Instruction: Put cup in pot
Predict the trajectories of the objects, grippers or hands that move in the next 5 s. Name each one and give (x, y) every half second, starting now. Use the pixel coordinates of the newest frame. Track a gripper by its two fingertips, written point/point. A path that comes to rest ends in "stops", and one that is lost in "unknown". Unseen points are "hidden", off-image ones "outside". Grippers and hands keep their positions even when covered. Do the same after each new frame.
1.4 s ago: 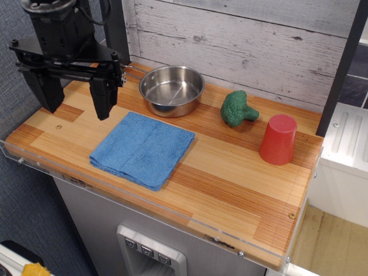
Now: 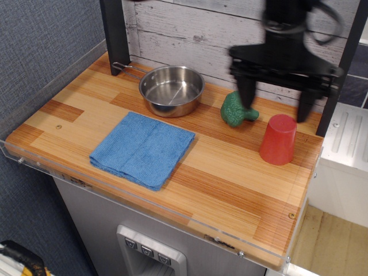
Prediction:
red plastic cup: (278, 140) (278, 140) (278, 140) (277, 140) (276, 139) (273, 139) (264, 140) (231, 105) (202, 70) (182, 66) (173, 67)
black robot gripper: (247, 108)/(301, 121) (266, 115)/(314, 131) (275, 120)/(318, 137) (268, 124)/(309, 139) (262, 127)/(300, 141) (256, 129)/(291, 143) (249, 129)/(282, 143) (214, 94)/(248, 105) (183, 61)/(218, 68) (164, 58)/(197, 64) (155, 60)/(186, 64)

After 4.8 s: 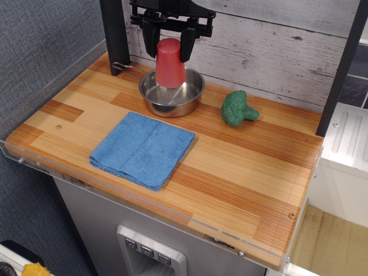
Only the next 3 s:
red plastic cup: (170, 63) (176, 75) (180, 85) (180, 86) stops
black robot gripper: (152, 57)/(185, 62) (155, 68)/(187, 72) (154, 75)/(189, 78) (149, 70)/(188, 74) (142, 61)/(183, 66) (172, 71)/(219, 79) (227, 92)/(281, 105)

